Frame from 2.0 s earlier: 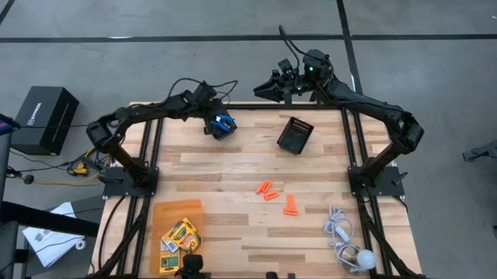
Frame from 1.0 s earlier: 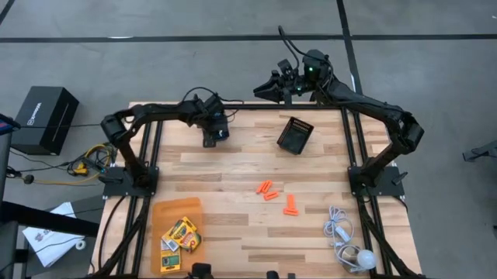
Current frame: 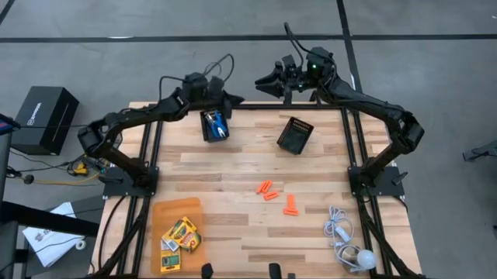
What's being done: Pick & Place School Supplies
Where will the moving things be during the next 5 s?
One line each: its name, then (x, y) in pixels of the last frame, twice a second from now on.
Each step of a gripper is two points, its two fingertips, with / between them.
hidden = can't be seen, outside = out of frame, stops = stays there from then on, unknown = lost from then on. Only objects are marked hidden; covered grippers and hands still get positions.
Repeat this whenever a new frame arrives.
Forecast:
robot's left gripper: (243, 100)/(244, 100) (254, 115)/(254, 115) (265, 157)/(269, 161) (266, 169)/(269, 174) (237, 133)/(241, 138) (205, 106)/(210, 110) (207, 112)/(212, 117) (207, 126)/(211, 130) stops
robot's right gripper: (256, 87)/(255, 83) (256, 92)/(255, 88) (256, 114)/(254, 110) (250, 115)/(247, 110) (258, 144)/(256, 138) (261, 169)/(258, 164) (261, 187)/(258, 183) (263, 186)/(260, 181) (266, 188)/(264, 183) (262, 190)/(259, 186) (261, 191)/(258, 186)

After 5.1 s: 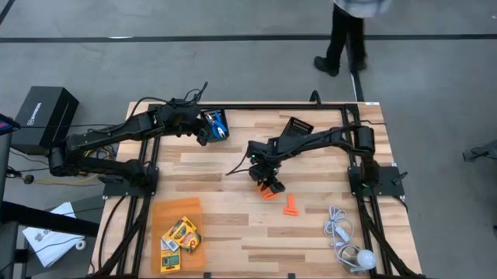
small orange eraser: (262, 186) (261, 184) (261, 183) (261, 181) (260, 180) (259, 179) stops
robot's left gripper: (208, 122)/(212, 126) (208, 122)/(213, 126) (208, 122)/(213, 126) (210, 124)/(214, 128) (210, 124)/(214, 128) (212, 131)/(215, 134) stops
robot's right gripper: (262, 191)/(259, 187) (262, 192)/(259, 188) (261, 187)/(259, 184) (258, 180)/(258, 180) (252, 175)/(252, 175) (260, 177)/(260, 176) (259, 177)/(259, 177) (259, 178)/(259, 178) (259, 173)/(259, 173) (257, 165)/(257, 165) (255, 159)/(255, 156)

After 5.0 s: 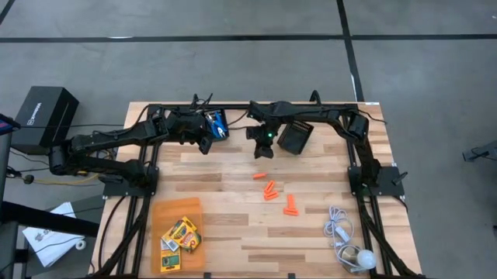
small orange eraser: (259, 176) (259, 176) (259, 176) (259, 176) (259, 176) (259, 177) (260, 169) (269, 143) (292, 129) (294, 137) (292, 145)
robot's right gripper: (255, 159)/(255, 156) (259, 173)/(258, 167) (257, 175)/(256, 169) (257, 175)/(256, 169) (258, 178)/(257, 172) (260, 181)/(259, 175) (258, 176)/(258, 176) (266, 145)/(266, 144) (288, 129)/(288, 128) (293, 138)/(293, 137) (289, 138)/(292, 133)

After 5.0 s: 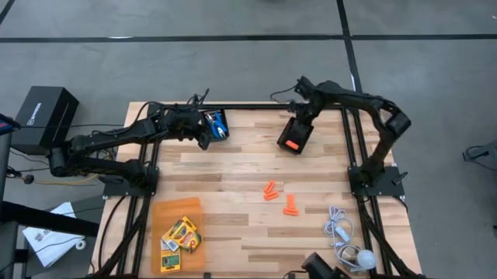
robot's left gripper: (210, 129)/(212, 130) (225, 104)/(226, 106) (224, 105)/(223, 107) (208, 115)/(205, 118) (190, 114)/(187, 117) (202, 112)/(199, 115) (202, 110)/(199, 113) (202, 110)/(200, 114) (202, 111)/(200, 114) (208, 119)/(206, 123) (210, 116)/(207, 119)
robot's right gripper: (289, 138)/(292, 133) (285, 111)/(284, 106) (269, 120)/(266, 114) (247, 135)/(242, 129) (250, 142)/(245, 135) (260, 138)/(254, 132) (261, 138)/(254, 132) (262, 143)/(255, 137) (262, 143)/(255, 137) (251, 126)/(246, 122) (243, 118)/(239, 114)

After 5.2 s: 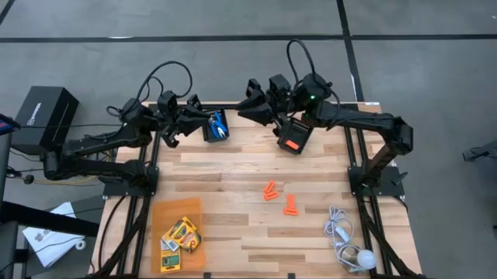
robot's left gripper: (210, 115)/(208, 118) (217, 116)/(216, 119) (223, 117)/(222, 120) (226, 120)/(226, 122) (234, 123)/(234, 125) stops
robot's right gripper: (239, 113)/(235, 108) (243, 104)/(241, 99) (266, 138)/(266, 135) (280, 174)/(280, 172) (276, 167)/(276, 167) (291, 192)/(291, 192) (296, 198)/(296, 198) (294, 198)/(294, 198) (291, 193)/(291, 193) (290, 182)/(290, 182) (290, 183)/(290, 183)

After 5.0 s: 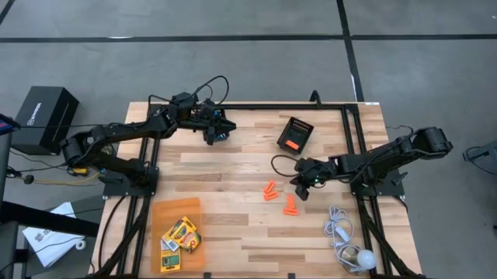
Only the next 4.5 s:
robot's left gripper: (236, 125)/(236, 127) (232, 116)/(233, 118) stops
robot's right gripper: (290, 183)/(290, 183) (290, 183)/(290, 183) (292, 185)/(292, 185) (290, 189)/(290, 189) (290, 190)/(290, 190) (287, 188)/(287, 188) (286, 188)/(286, 188) (289, 194)/(289, 194) (294, 199)/(294, 199) (294, 199)/(294, 199)

